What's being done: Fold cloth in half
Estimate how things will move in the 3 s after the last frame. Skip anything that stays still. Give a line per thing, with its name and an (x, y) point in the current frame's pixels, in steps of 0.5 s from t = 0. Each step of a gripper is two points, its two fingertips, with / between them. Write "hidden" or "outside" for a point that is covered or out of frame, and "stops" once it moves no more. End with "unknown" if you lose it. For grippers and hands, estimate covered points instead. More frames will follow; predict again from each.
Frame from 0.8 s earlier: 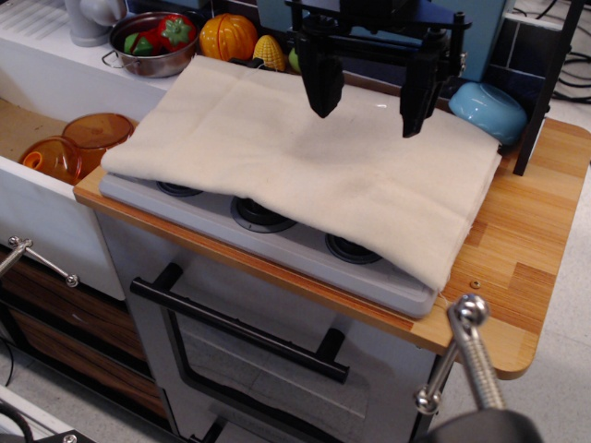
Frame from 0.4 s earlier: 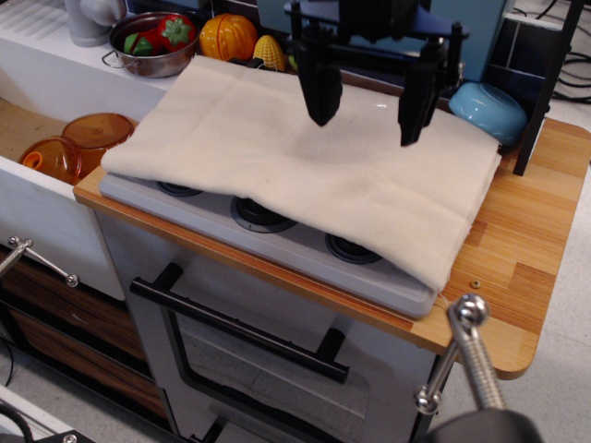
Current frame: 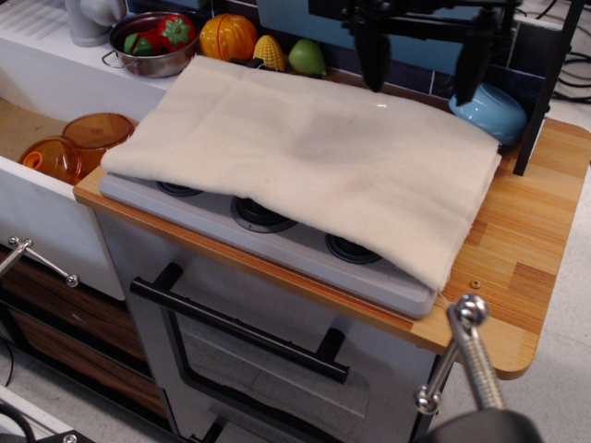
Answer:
cream cloth: (311, 159) (311, 159) (311, 159) (311, 159) (308, 157) (300, 153) (290, 154)
black robot gripper: (376, 91)/(460, 105) (393, 121)/(468, 143) (410, 150)/(477, 180) (417, 175)/(481, 208) (419, 187)/(475, 211) (417, 181)/(455, 190) (404, 179)/(434, 182)

